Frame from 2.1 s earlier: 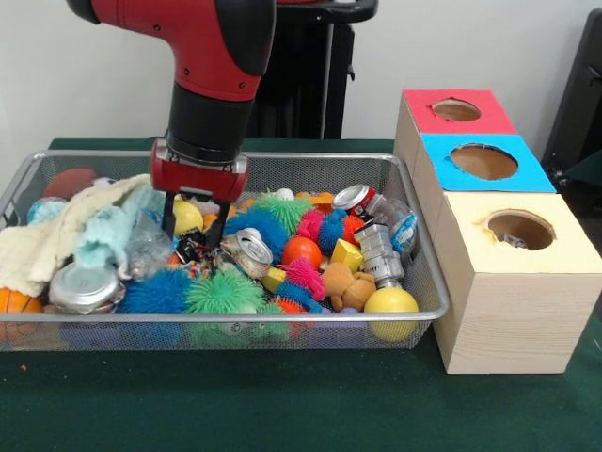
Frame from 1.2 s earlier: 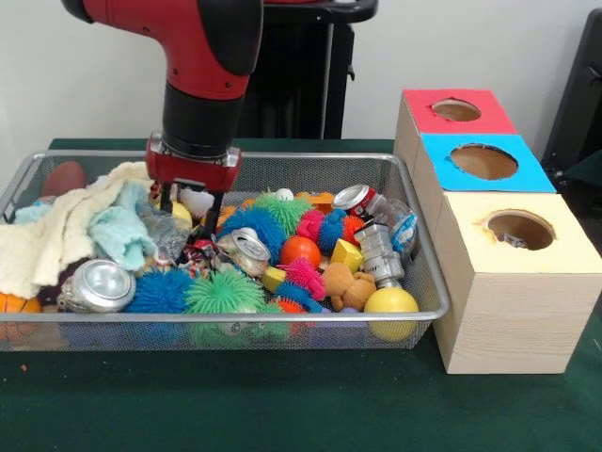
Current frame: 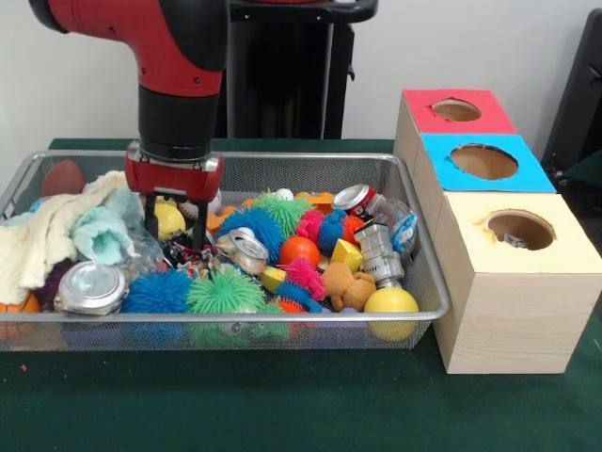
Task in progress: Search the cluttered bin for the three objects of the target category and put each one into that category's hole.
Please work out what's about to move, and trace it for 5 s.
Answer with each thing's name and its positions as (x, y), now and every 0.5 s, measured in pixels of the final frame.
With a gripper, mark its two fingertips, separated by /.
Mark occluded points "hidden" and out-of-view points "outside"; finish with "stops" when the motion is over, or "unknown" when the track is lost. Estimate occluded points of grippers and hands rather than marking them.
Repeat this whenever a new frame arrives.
crumpled multicoloured paper: (204, 269) (204, 269) (206, 270) (207, 272) (207, 274) (208, 273) (205, 267) (201, 241) (199, 191) (211, 142) (271, 134)
green spiky ball: (226, 303) (227, 305) (227, 305) (227, 306) (227, 306) (225, 306) (222, 303) (215, 288) (204, 251) (200, 199) (257, 193)
crushed silver and gold can: (243, 252) (250, 256) (258, 261) (263, 272) (265, 270) (264, 270) (261, 269) (259, 270) (252, 273) (234, 283) (232, 283)
gripper: (179, 256)/(145, 251) (202, 247)/(167, 244) (215, 254)/(179, 251) (220, 276)/(185, 274) (218, 301)/(184, 300) (216, 302)/(183, 300) (194, 299)/(194, 299) (189, 288)/(189, 288) (174, 209)/(173, 209) (171, 149)/(171, 149) (228, 137)/(227, 137)

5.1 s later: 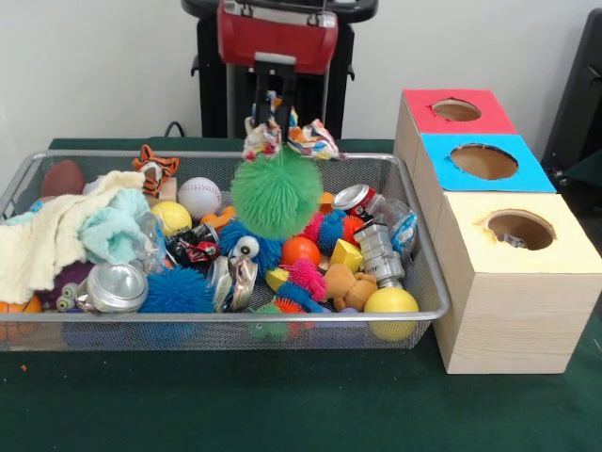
crumpled multicoloured paper: (291, 134) (317, 163) (342, 173) (387, 168) (428, 169) (439, 179) (464, 175) (492, 177) (495, 205) (483, 250) (482, 260)
green spiky ball: (277, 192) (305, 220) (318, 229) (365, 220) (404, 217) (407, 230) (413, 230) (424, 229) (432, 251) (435, 311) (435, 318)
gripper: (248, 138)/(248, 138) (289, 163)/(288, 163) (305, 181)/(305, 181) (351, 176)/(351, 176) (415, 171)/(415, 171) (425, 189)/(425, 189) (432, 191)/(432, 191) (468, 176)/(467, 176) (474, 193)/(474, 193) (454, 267)/(454, 267) (451, 291)/(451, 291)

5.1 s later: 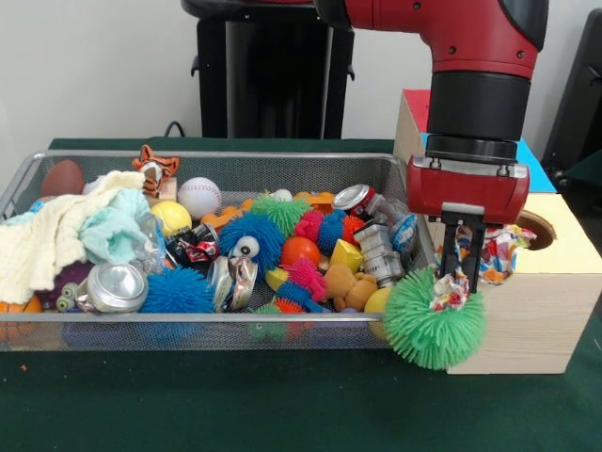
crumpled multicoloured paper: (482, 261) (475, 253) (445, 237) (409, 228) (404, 221) (421, 201) (420, 184) (426, 169) (420, 170) (431, 177) (456, 173)
green spiky ball: (435, 318) (433, 319) (420, 305) (404, 287) (399, 275) (404, 257) (402, 237) (400, 215) (403, 224) (410, 237) (418, 232)
gripper: (451, 291)/(451, 291) (449, 284)/(448, 284) (408, 254)/(407, 254) (368, 246)/(368, 246) (373, 235)/(373, 235) (410, 209)/(410, 209) (407, 179)/(407, 179) (414, 160)/(414, 160) (403, 168)/(403, 168) (416, 181)/(416, 181) (442, 176)/(442, 176)

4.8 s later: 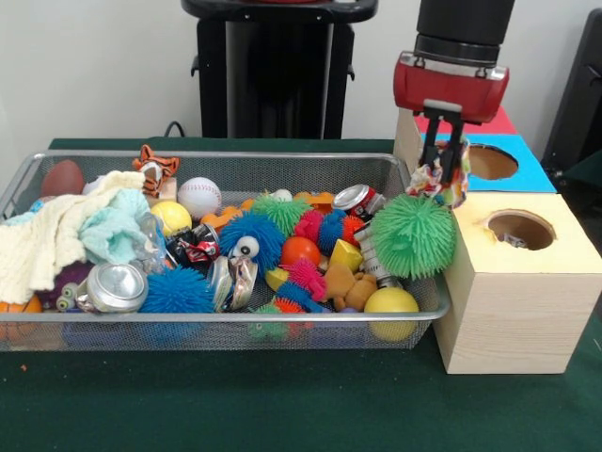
crumpled multicoloured paper: (442, 175) (476, 170) (499, 178) (491, 209) (474, 234) (462, 233) (457, 214) (463, 201) (466, 200) (466, 200) (476, 196)
green spiky ball: (414, 236) (425, 226) (435, 226) (433, 252) (433, 294) (428, 293) (419, 282) (417, 272) (416, 263) (414, 261) (414, 253)
gripper: (432, 179)/(432, 179) (469, 171)/(469, 171) (486, 187)/(486, 187) (476, 223)/(476, 223) (459, 252)/(459, 252) (441, 248)/(440, 248) (425, 226)/(424, 226) (445, 209)/(444, 209) (446, 211)/(445, 211) (444, 214)/(444, 213) (450, 203)/(449, 202)

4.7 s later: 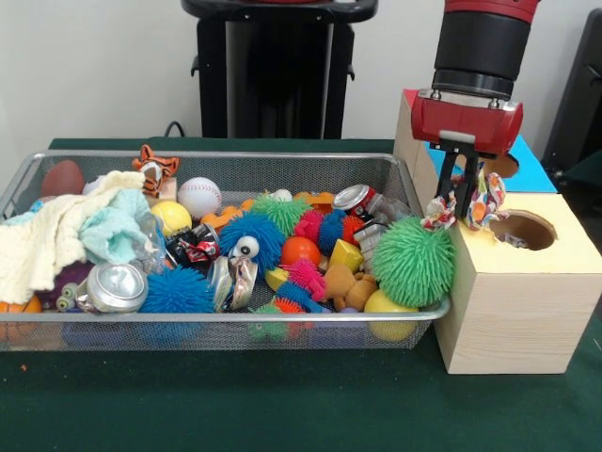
crumpled multicoloured paper: (467, 200) (482, 194) (489, 186) (480, 191) (477, 190) (488, 191) (498, 193) (503, 189) (498, 184) stops
green spiky ball: (414, 262) (415, 247) (416, 239) (414, 245) (399, 256) (347, 273) (341, 276) stops
gripper: (444, 213)/(444, 213) (455, 199)/(455, 199) (466, 190)/(465, 190) (453, 196)/(453, 196) (462, 202)/(439, 196) (485, 208)/(447, 198) (497, 210)/(458, 201) (518, 199)/(475, 190) (549, 177)/(500, 169) (529, 180)/(479, 171) (530, 175)/(481, 166)

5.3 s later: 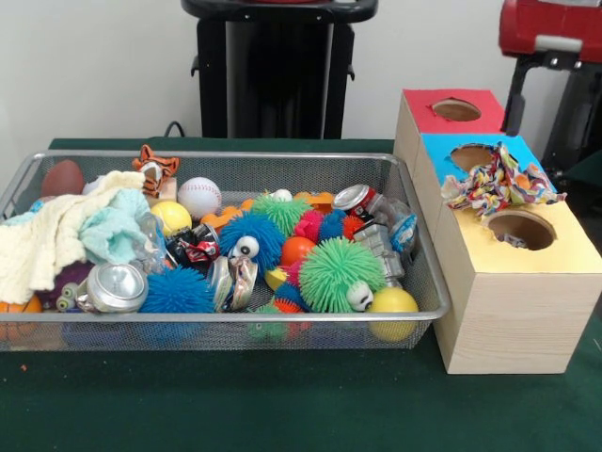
gripper: (564, 138)/(515, 130) (568, 122)/(520, 113) (480, 139)/(437, 128) (431, 161)/(393, 149) (446, 167)/(408, 156) (452, 146)/(416, 135) (441, 136)/(405, 125) (454, 135)/(418, 125) (471, 143)/(437, 134) (459, 156)/(427, 146) (460, 159)/(428, 149)

